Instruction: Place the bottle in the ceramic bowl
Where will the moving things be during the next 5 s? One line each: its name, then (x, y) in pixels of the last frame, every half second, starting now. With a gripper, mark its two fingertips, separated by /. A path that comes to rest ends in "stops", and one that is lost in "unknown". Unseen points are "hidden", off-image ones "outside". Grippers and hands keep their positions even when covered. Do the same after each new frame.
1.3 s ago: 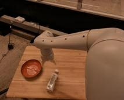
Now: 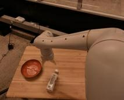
small bottle with white cap: (53, 81) (53, 81) (53, 81) (53, 81) (53, 81) (53, 81) (53, 81) (52, 81) (52, 81) (51, 78) (48, 70)
robot's right gripper: (44, 66)/(56, 65) (44, 66)/(56, 65) (44, 66)/(56, 65) (47, 69)/(59, 68) (47, 73)/(59, 72) (47, 77)/(58, 76) (47, 79)/(58, 78) (48, 80)/(59, 79) (50, 79)/(57, 79) (53, 76)/(56, 76) (51, 68)/(54, 69)

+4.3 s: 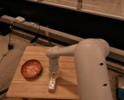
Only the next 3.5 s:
small bottle with white cap: (53, 81) (50, 73) (46, 65) (40, 62) (35, 60) (32, 61) (31, 63) (31, 65)
robot's right gripper: (52, 78)/(56, 78) (52, 72)/(55, 72) (47, 64)/(50, 64) (40, 61)/(43, 61) (34, 61)/(37, 60) (28, 62)/(36, 61) (25, 63)/(37, 61) (24, 63)/(37, 61)

